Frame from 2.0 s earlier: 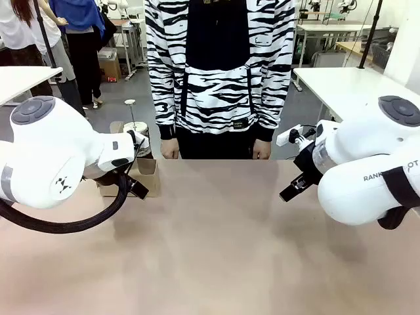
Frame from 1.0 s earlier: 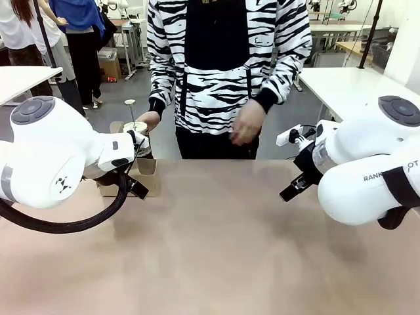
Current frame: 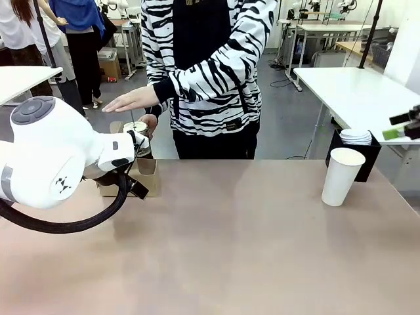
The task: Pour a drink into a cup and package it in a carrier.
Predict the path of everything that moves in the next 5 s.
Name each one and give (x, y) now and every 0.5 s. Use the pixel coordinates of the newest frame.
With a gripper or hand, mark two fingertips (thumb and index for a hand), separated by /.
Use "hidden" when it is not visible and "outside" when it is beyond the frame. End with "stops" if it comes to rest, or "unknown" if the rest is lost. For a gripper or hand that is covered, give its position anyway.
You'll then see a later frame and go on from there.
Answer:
glass French press: (138, 144) (138, 144) (138, 144) (138, 144) (139, 143) (143, 142) (165, 125) (185, 110) (186, 110) (198, 105) (213, 100)
white paper cup: (342, 177) (342, 177) (342, 177) (342, 177) (342, 177) (342, 177) (340, 176) (337, 176) (333, 175) (335, 175) (330, 147)
hand on the left: (140, 123)/(145, 135) (140, 123)/(145, 135) (141, 124)/(145, 134) (141, 124)/(146, 134) (142, 124)/(146, 134) (144, 122)/(149, 133) (159, 102)/(162, 113) (173, 84)/(172, 97) (176, 83)/(173, 96) (188, 75)/(185, 91) (200, 70)/(200, 86)
hand on the right: (121, 108)/(102, 110) (122, 112)/(103, 116) (123, 116)/(105, 120) (126, 123)/(110, 127) (134, 125)/(119, 126) (136, 125)/(121, 125) (162, 102)/(149, 103) (186, 82)/(174, 83) (188, 81)/(176, 81) (202, 75)/(190, 72) (224, 68)/(211, 63)
robot's right gripper: (389, 122)/(382, 134) (383, 136)/(380, 148) (391, 144)/(390, 154) (393, 164)/(395, 176) (358, 171)/(358, 184) (357, 171)/(357, 185) (341, 172)/(340, 185) (331, 170)/(331, 184) (321, 169)/(321, 181) (320, 170)/(321, 181) (318, 143)/(315, 155)

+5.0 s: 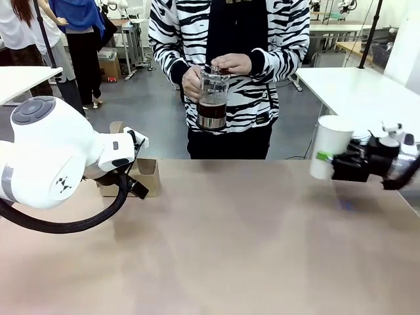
glass French press: (213, 100) (220, 96) (224, 96) (235, 99) (245, 106) (249, 110) (250, 111) (251, 110) (250, 110) (248, 110) (245, 108)
white paper cup: (330, 147) (295, 134) (280, 140) (274, 142) stops
hand on the left: (200, 70)/(200, 86) (208, 69)/(207, 83) (214, 70)/(212, 83) (226, 75)/(225, 87) (243, 80)/(240, 92) (254, 82)/(249, 95) (261, 82)/(254, 95) (264, 82)/(257, 94) (264, 81)/(257, 93) (255, 81)/(249, 95) (232, 88)/(232, 100)
hand on the right: (224, 68)/(211, 63) (231, 65)/(220, 59) (236, 64)/(227, 59) (245, 67)/(236, 64) (250, 72)/(256, 78) (254, 76)/(269, 90) (259, 79)/(275, 95) (261, 79)/(276, 96) (262, 79)/(277, 96) (255, 75)/(269, 91) (238, 64)/(249, 75)
robot's right gripper: (318, 143)/(315, 155) (271, 126)/(264, 135) (266, 138)/(259, 146) stops

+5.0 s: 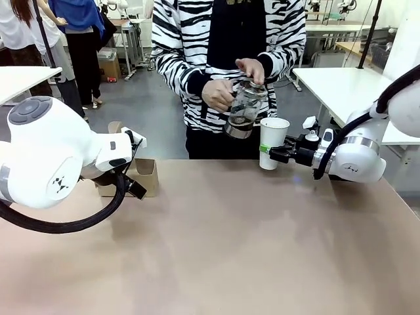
glass French press: (245, 108) (182, 117) (136, 136) (136, 140) (135, 144) stops
white plastic lid: hidden hidden hidden hidden hidden hidden hidden hidden hidden (299, 84) (284, 106)
hand on the left: (232, 88)/(232, 100) (175, 91)/(172, 103) (140, 110)/(144, 121) (137, 116)/(142, 125) (134, 121)/(140, 130) (165, 155)/(161, 159) (177, 159)/(171, 164) (191, 157)/(184, 162) (237, 150)/(239, 158) (254, 157)/(260, 167) (260, 162)/(265, 171)
hand on the right: (238, 64)/(249, 75) (188, 72)/(177, 87) (140, 102)/(126, 110) (144, 105)/(131, 112) (148, 108)/(137, 114) (251, 144)/(255, 148) (258, 133)/(261, 140) (342, 113)/(356, 110) (344, 122)/(353, 127) (310, 91)/(320, 103) (277, 95)/(282, 110)

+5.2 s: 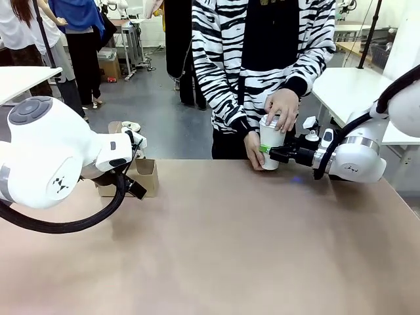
glass French press: (135, 145) (135, 145) (135, 145) (135, 145) (135, 145) (135, 145) (146, 142) (204, 127) (262, 113) (343, 87) (351, 68)
white paper cup: (272, 144) (273, 144) (273, 144) (273, 144) (272, 144) (272, 144) (275, 139) (287, 112) (299, 85) (317, 76) (314, 83)
white plastic lid: (274, 121) (275, 123) (275, 125) (275, 125) (276, 125) (276, 125) (278, 118) (290, 84) (303, 50) (325, 36) (320, 45)
hand on the left: (262, 162)/(264, 170) (262, 162)/(264, 169) (262, 162)/(264, 169) (246, 154)/(248, 161) (221, 148)/(222, 154) (163, 145)/(167, 151) (141, 119)/(147, 129) (195, 109)/(198, 119) (250, 98)/(249, 109) outside outside
hand on the right: (266, 110)/(267, 124) (259, 121)/(265, 126) (259, 121)/(262, 131) (282, 122)/(287, 129) (296, 125)/(301, 130) (278, 132)/(282, 139) (276, 132)/(280, 138) outside outside outside outside
robot's right gripper: (267, 139)/(260, 147) (267, 139)/(260, 147) (267, 140)/(260, 147) (267, 140)/(260, 148) (267, 140)/(260, 148) (267, 140)/(260, 148) (267, 140)/(260, 148) (276, 105)/(270, 112) (288, 82)/(281, 90) (302, 74)/(297, 84) (298, 81)/(293, 90)

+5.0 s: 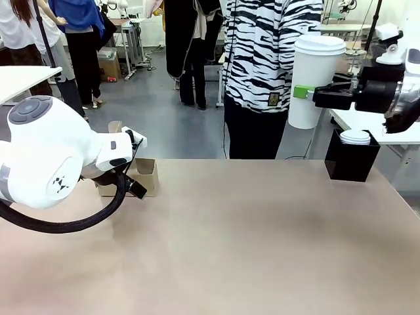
glass French press: (351, 68) (349, 58) hidden hidden hidden hidden hidden hidden hidden hidden hidden
brown cardboard cup carrier: (127, 172) (127, 172) (127, 172) (127, 172) (127, 172) (127, 172) (126, 172) (128, 170) (146, 159) (189, 171) (214, 209)
white lidded paper cup: hidden (108, 163) (108, 163) (108, 163) (108, 163) (108, 163) (108, 163) (109, 159) (126, 148) (166, 159) (193, 197)
hand on the left: outside outside outside (344, 64)/(344, 70) (323, 72)/(322, 77) (303, 80)/(301, 84) (278, 88)/(275, 93) (246, 99)/(242, 103) (214, 105)/(211, 110) (208, 108)/(205, 112) outside
hand on the right: outside outside outside outside outside outside outside (286, 81)/(288, 86) (274, 99)/(275, 104) (275, 112)/(275, 117) (275, 126)/(274, 133)
robot's left gripper: (144, 196)/(121, 182) (142, 191)/(120, 177) (135, 146)/(108, 135) (131, 131)/(101, 124) (134, 133)/(112, 128) (127, 132)/(120, 131) (124, 135)/(121, 134) (123, 134)/(122, 134) (137, 114)/(136, 114) (188, 126)/(187, 126) (213, 170)/(212, 170)

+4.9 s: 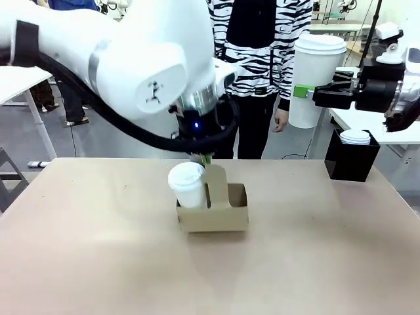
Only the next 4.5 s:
white paper cup: (314, 82) (314, 82) (314, 82) (294, 106) (274, 131) (253, 155) (250, 163) (246, 171) (242, 180) (240, 186)
white plastic lid: (320, 44) (320, 44) (320, 44) (298, 71) (276, 97) (255, 124) (252, 133) (249, 141) (245, 151) (241, 158)
brown cardboard cup carrier: (213, 205) (217, 221) stops
white lidded paper cup: (192, 194) (196, 207) stops
hand on the right: (276, 125)/(274, 132) (272, 132)/(271, 138) (262, 138)/(261, 145) (266, 143)/(266, 149) (270, 147)/(271, 153) (274, 152)/(276, 157) (271, 154)/(274, 158) (268, 155)/(271, 159) (265, 156)/(269, 159) (264, 156)/(268, 159)
robot's left gripper: (211, 162)/(210, 162) (213, 182)/(212, 182) (220, 179)/(209, 179) (233, 160)/(203, 159) (211, 140)/(178, 133) (168, 141)/(142, 128) (168, 147)/(145, 130) (149, 172)/(139, 147) stops
robot's right gripper: (298, 80)/(294, 90) (298, 80)/(294, 90) (298, 80)/(294, 90) (286, 96)/(283, 106) (244, 141)/(249, 153) (236, 152)/(244, 167) (233, 158)/(241, 172) (227, 170)/(238, 184) (224, 174)/(234, 188) (224, 187)/(233, 201)

